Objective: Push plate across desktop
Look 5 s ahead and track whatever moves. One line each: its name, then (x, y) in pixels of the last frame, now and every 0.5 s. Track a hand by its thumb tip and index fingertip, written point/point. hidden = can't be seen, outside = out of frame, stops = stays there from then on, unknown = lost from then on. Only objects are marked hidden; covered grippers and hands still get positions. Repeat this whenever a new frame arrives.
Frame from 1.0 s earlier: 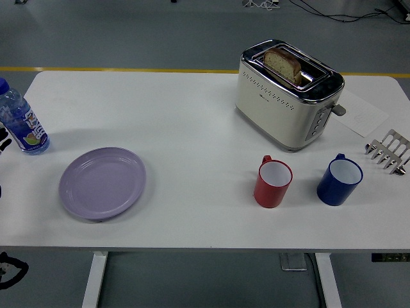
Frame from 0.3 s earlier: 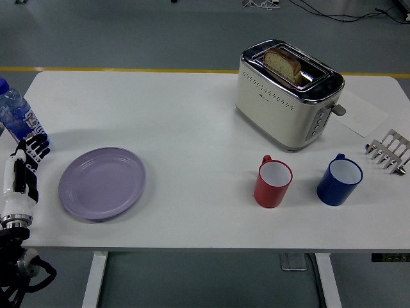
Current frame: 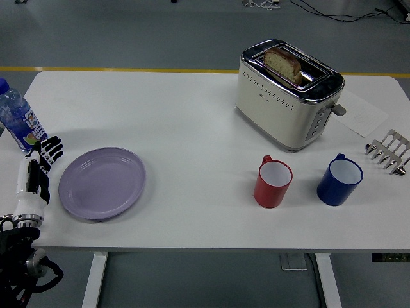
purple plate: (102, 183) (102, 183) (113, 180) (129, 175) (148, 173) (164, 174) (177, 177) (183, 178) stops
black and white robot hand: (38, 142)/(56, 137) (43, 146)/(60, 141) (55, 140)/(72, 134) (75, 139)/(92, 134) (96, 136)/(113, 132) (116, 131)/(132, 127) (134, 131)/(150, 129) (145, 129)/(162, 127) (122, 116)/(140, 112) (49, 105)/(71, 101) outside

